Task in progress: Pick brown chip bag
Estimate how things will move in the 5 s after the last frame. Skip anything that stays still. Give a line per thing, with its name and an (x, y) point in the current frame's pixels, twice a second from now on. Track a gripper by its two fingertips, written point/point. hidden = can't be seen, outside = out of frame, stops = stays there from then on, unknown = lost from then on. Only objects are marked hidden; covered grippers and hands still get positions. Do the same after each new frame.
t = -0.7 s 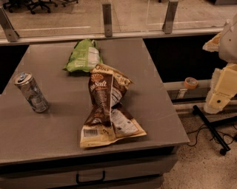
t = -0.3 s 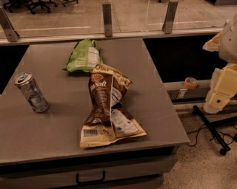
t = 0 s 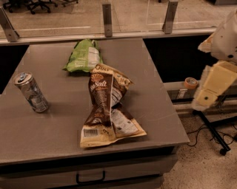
brown chip bag: (110, 107) (110, 107) (110, 107) (110, 107) (110, 107) (110, 107) (110, 107) (110, 107) (110, 107) (105, 106) (109, 89)
robot gripper with yellow fingers: (198, 108)/(199, 48) (152, 95)/(171, 50) (129, 89)/(158, 55) (119, 86)/(153, 61) (109, 83)/(147, 67) (93, 87)/(146, 73) (89, 94)/(139, 83) (89, 103)/(129, 94) (90, 113)/(118, 105) (95, 110)/(106, 106) (103, 91)/(111, 88)

